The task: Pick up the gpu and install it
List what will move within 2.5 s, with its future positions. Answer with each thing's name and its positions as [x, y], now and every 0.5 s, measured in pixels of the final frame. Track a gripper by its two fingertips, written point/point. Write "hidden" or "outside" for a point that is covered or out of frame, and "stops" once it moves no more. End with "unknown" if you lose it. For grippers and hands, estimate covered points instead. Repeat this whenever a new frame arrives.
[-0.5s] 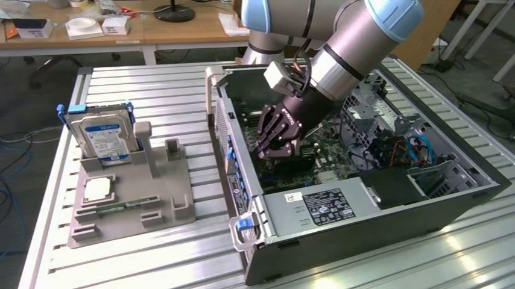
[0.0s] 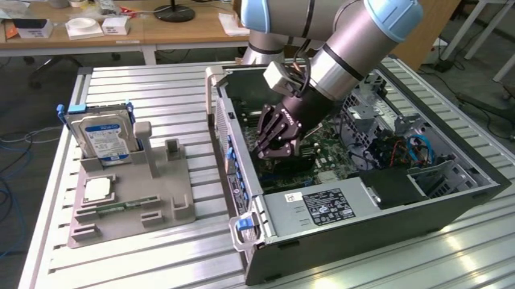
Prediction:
gripper: [252, 165]/[252, 165] [252, 164]/[252, 164] [252, 163]/[252, 163] [255, 163]/[255, 163] [260, 162]/[260, 162] [264, 161]/[264, 161]

